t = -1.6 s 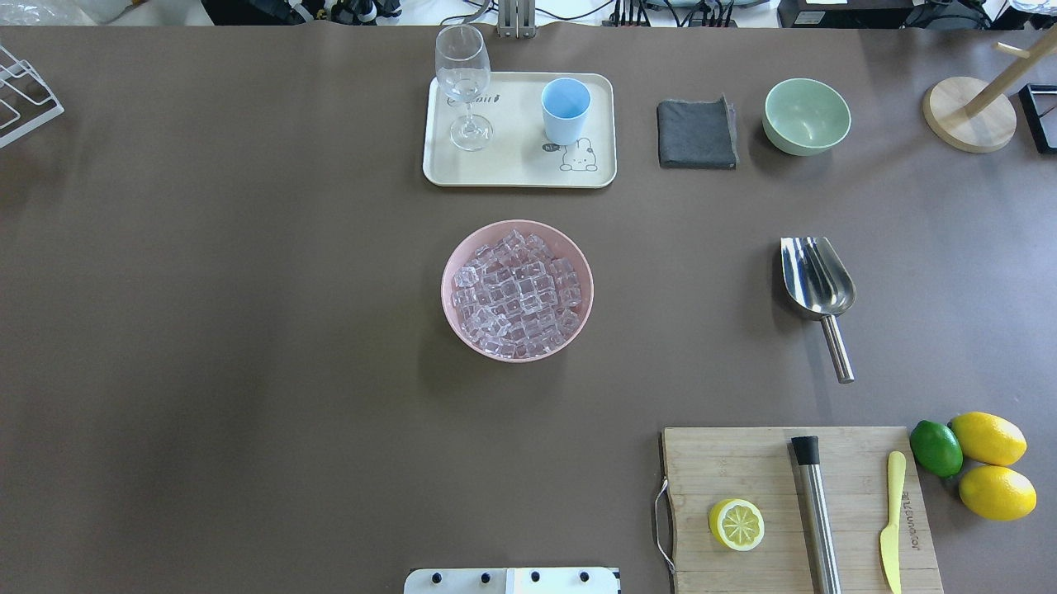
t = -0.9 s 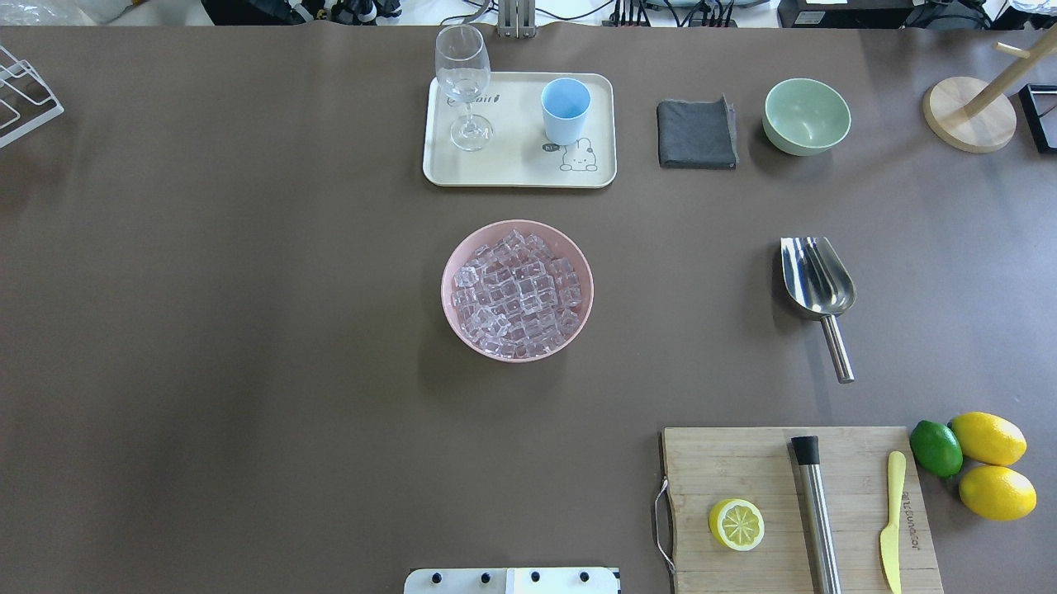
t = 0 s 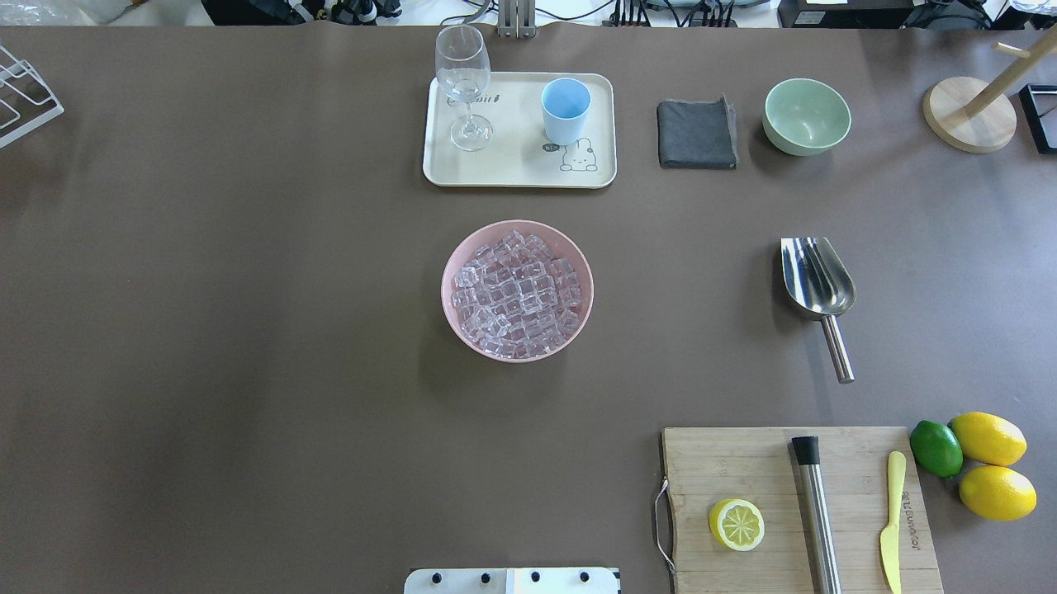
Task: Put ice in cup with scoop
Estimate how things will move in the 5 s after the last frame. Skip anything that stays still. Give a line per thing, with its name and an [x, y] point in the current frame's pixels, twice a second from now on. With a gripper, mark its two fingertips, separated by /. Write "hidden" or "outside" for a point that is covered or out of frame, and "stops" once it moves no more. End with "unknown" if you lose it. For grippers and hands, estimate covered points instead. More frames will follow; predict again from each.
metal ice scoop: [821, 292] [821, 292] [821, 292] [821, 292] [821, 292] [821, 292] [825, 292] [834, 269] [842, 231] [808, 197] [770, 195]
robot's left gripper: outside outside outside/[6, 247] [89, 242]/[122, 275] [221, 273]/[236, 321] [294, 289]/[305, 346] [354, 308]/[359, 365] [404, 297]/[415, 354] [437, 289]/[448, 344] [452, 287]/[463, 343] [458, 291]/[467, 347]
robot's right gripper: outside [1023, 269]/outside [887, 284]/[949, 288] [801, 335]/[862, 339] [799, 354]/[860, 355] [801, 359]/[856, 360] [820, 363]/[838, 363] [835, 344]/[850, 344] [861, 312]/[875, 309] [854, 271]/[864, 261] [850, 248]/[855, 234]

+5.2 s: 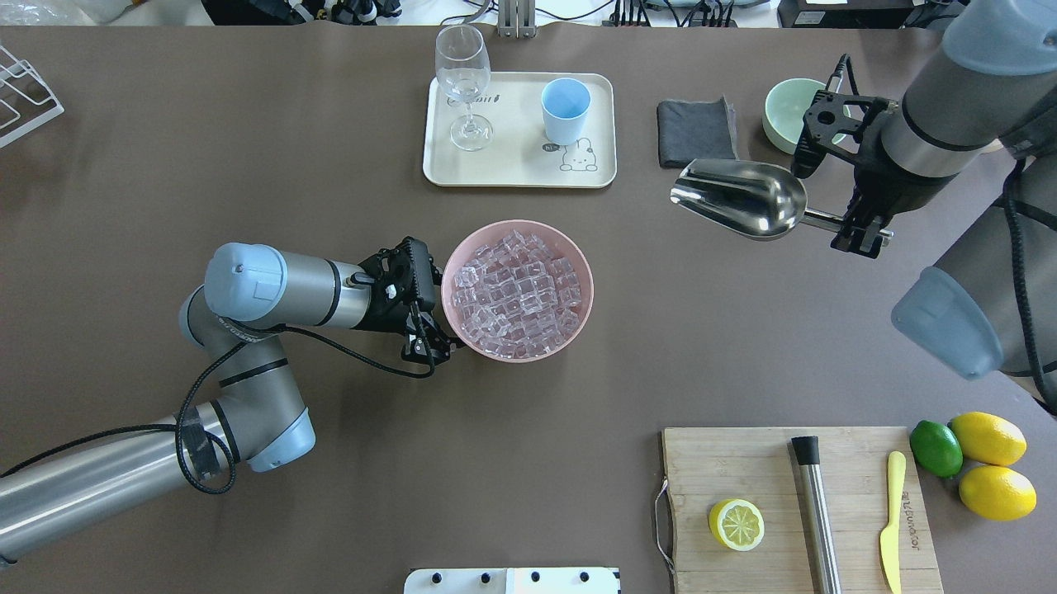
metal ice scoop: [755, 201] [708, 229] [680, 241] [680, 228] [674, 225] [654, 246] [646, 251] [630, 256] [618, 257] [596, 265] [578, 271]
robot's right gripper: [837, 248]/[840, 234] [809, 258]/[810, 243] [767, 262]/[766, 247] [791, 242]/[789, 227] [769, 233]/[766, 218] [742, 261]/[740, 246] [734, 262]/[734, 247] [723, 267]/[723, 251] [712, 266]/[712, 251] [693, 273]/[693, 258] [677, 283]/[677, 268]

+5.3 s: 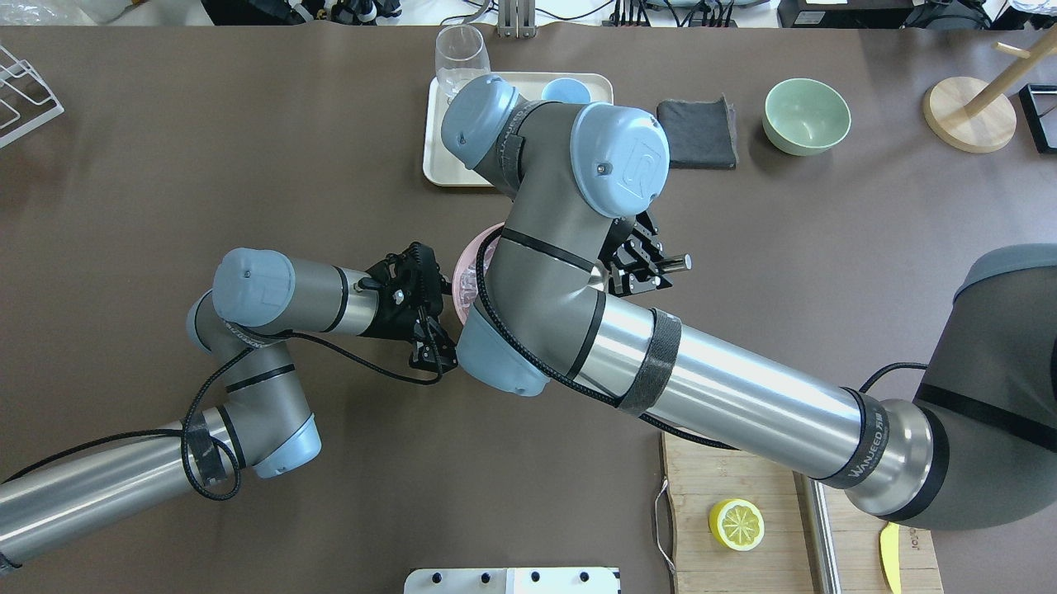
metal ice scoop: [566, 276] [548, 280] [537, 280] [531, 279] [534, 277] [540, 273] [543, 268] [543, 250] [547, 204] [552, 158] [582, 120]
robot's right gripper: [666, 286]/[666, 272] [648, 292]/[649, 278] [633, 292]/[635, 278] [625, 291]/[627, 276] [628, 293]/[630, 279] [627, 292]/[630, 277] [624, 290]/[627, 276] [622, 292]/[626, 277] [616, 290]/[621, 275] [609, 244]/[618, 231] [636, 194]/[647, 183]

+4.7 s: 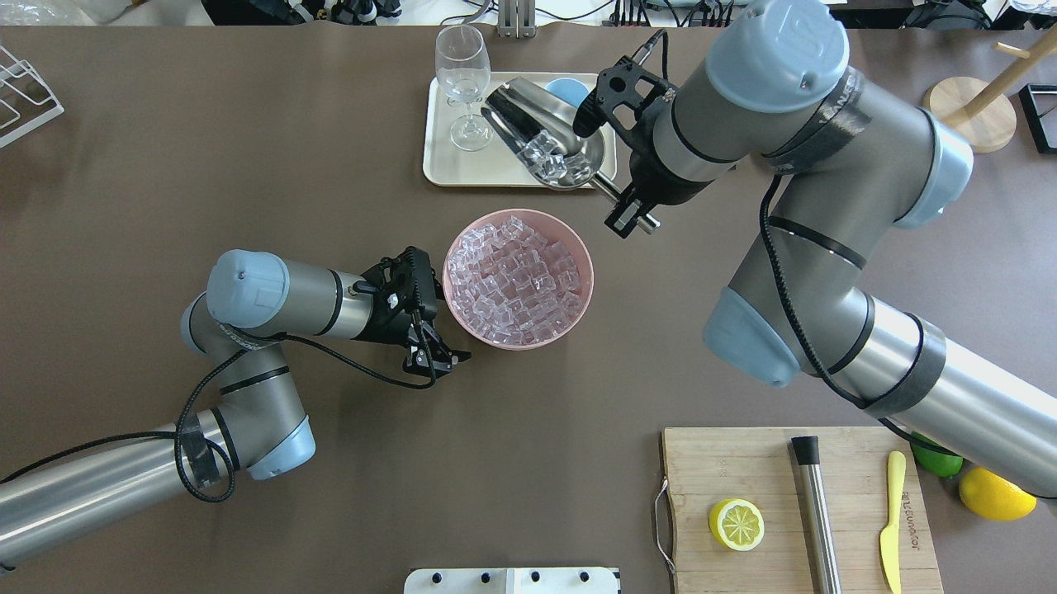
metal ice scoop: [553, 142] [597, 108] [635, 80] [631, 90] [627, 100] [621, 119] [616, 122] [611, 118] [613, 114] [629, 104] [677, 113]
robot's left gripper: [458, 302]/[467, 357] [458, 302]/[467, 357] [458, 302]/[466, 358] [453, 304]/[462, 360] [452, 304]/[461, 360] [450, 305]/[458, 361] [450, 306]/[458, 362] [450, 307]/[458, 363] [420, 296]/[428, 353] [359, 259]/[376, 308] [238, 207]/[273, 245]
robot's right gripper: [614, 224]/[623, 212] [653, 186]/[664, 176] [676, 156]/[687, 149] [681, 151]/[693, 145] [677, 152]/[689, 146] [666, 173]/[678, 167] [661, 176]/[674, 169] [652, 163]/[664, 157] [651, 155]/[663, 148] [659, 140]/[671, 133] [715, 165]/[729, 158]

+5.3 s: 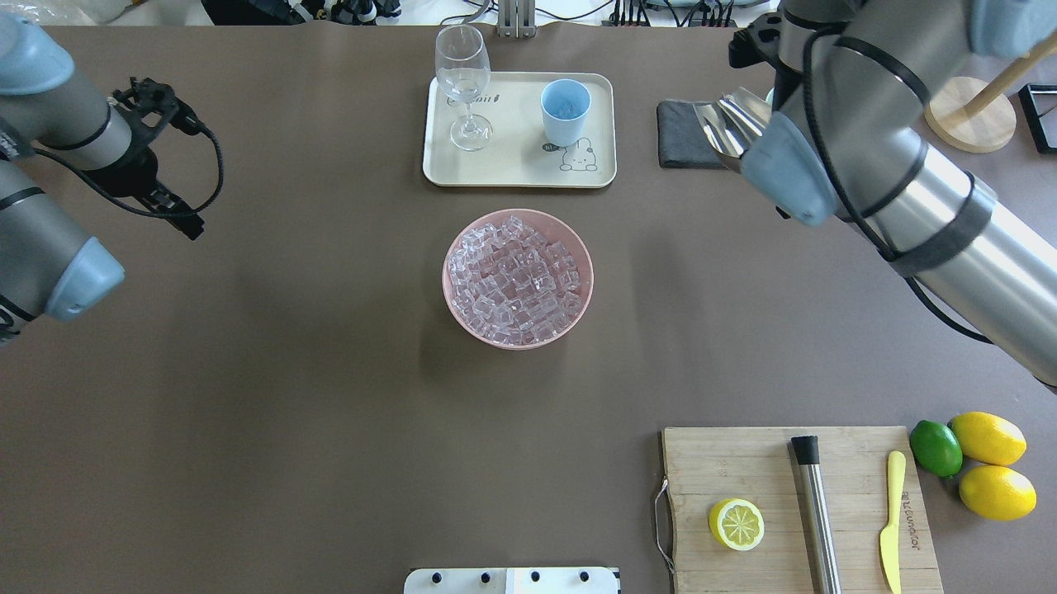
metal ice scoop: [743, 140] [786, 194] [823, 242] [814, 250] [808, 259] [802, 272] [800, 281] stops
robot's left gripper: [159, 203]/[202, 236] [7, 213]/[61, 222] outside outside outside outside outside stops
robot's right gripper: [781, 216]/[797, 210] [839, 285]/[855, 281] [838, 318]/[853, 316] [818, 323]/[833, 322] [809, 328]/[823, 329] [798, 343]/[813, 344] [791, 352]/[810, 353] [780, 323]/[839, 327] [873, 227]/[937, 224] outside outside

